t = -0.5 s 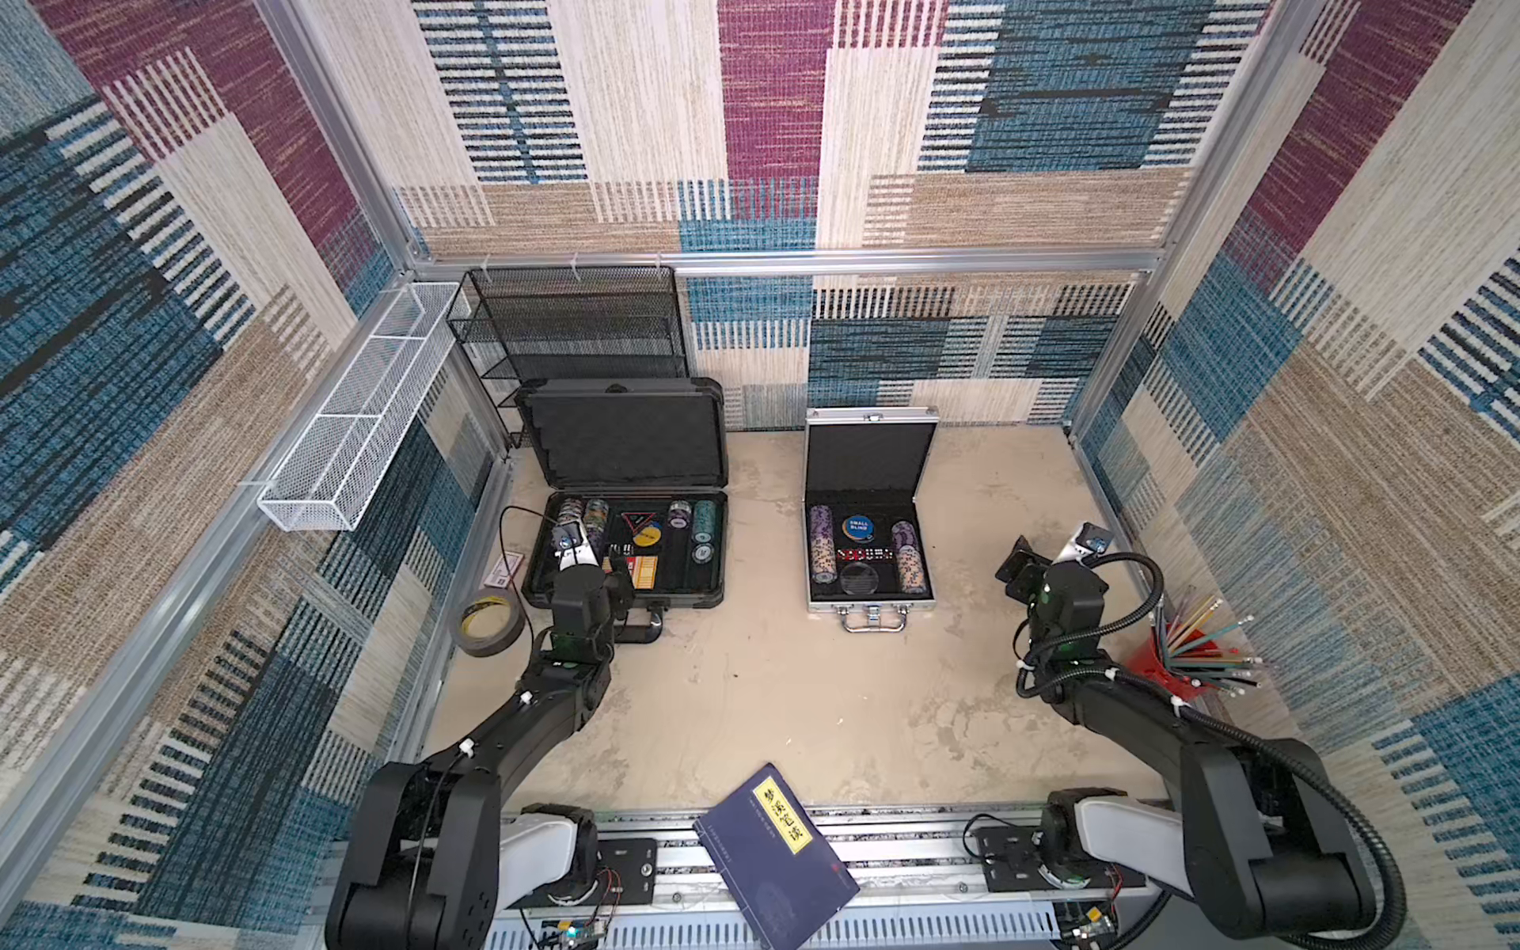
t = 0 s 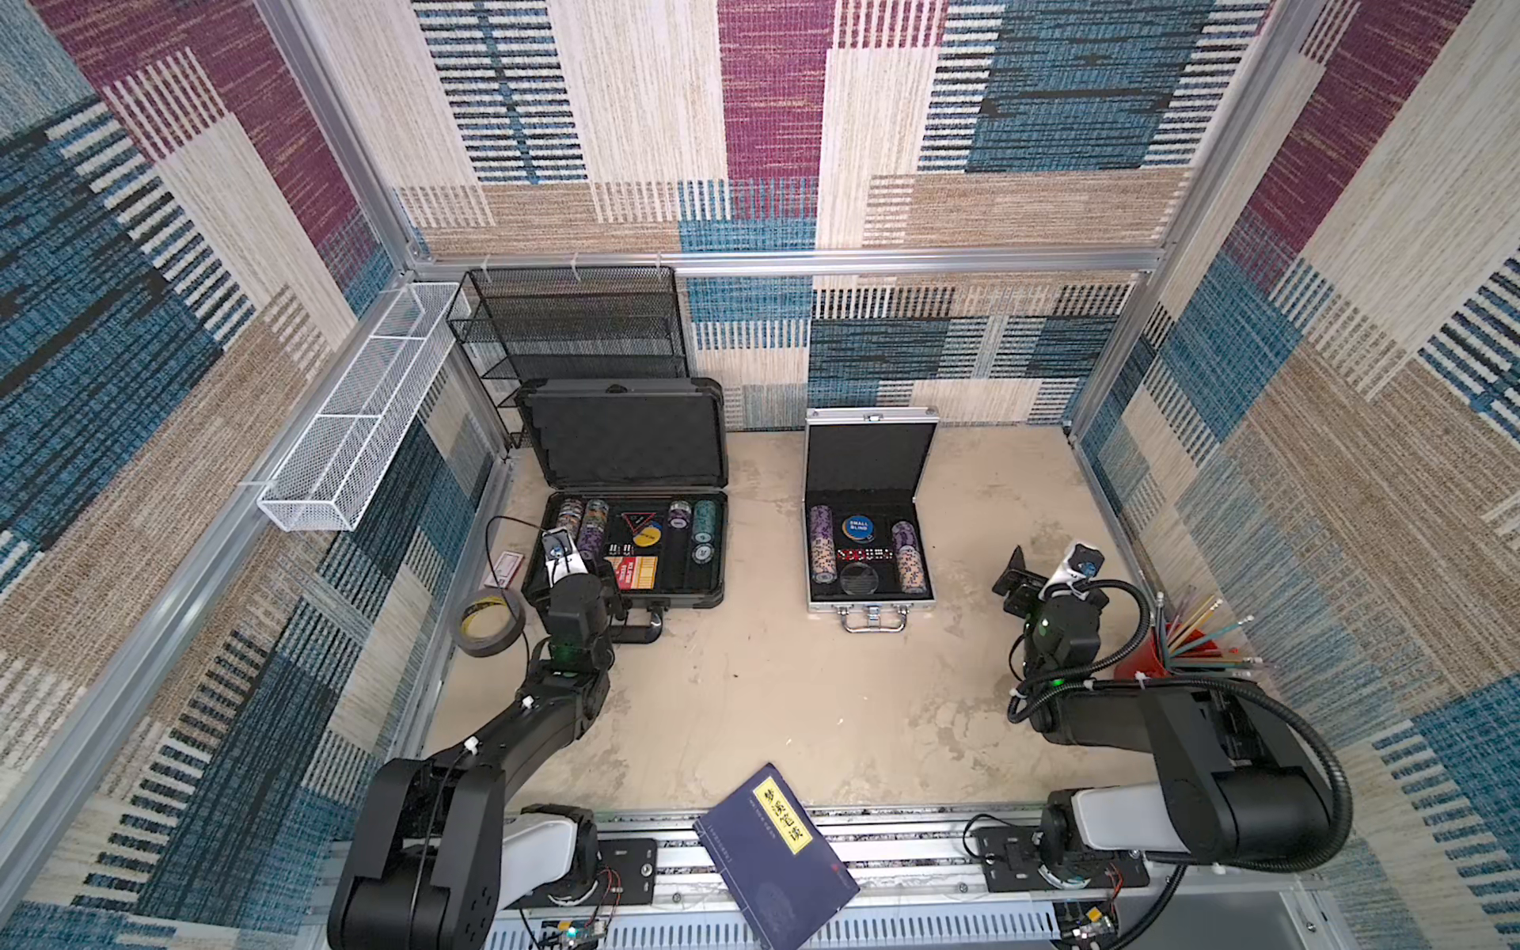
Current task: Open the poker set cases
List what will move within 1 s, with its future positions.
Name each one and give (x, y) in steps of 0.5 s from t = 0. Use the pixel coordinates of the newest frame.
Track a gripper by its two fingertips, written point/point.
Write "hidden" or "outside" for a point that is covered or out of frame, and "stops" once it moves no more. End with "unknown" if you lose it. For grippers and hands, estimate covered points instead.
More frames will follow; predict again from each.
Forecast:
robot's left gripper: (548, 571)/(591, 558) (560, 571)/(607, 564) (570, 572)/(628, 568)

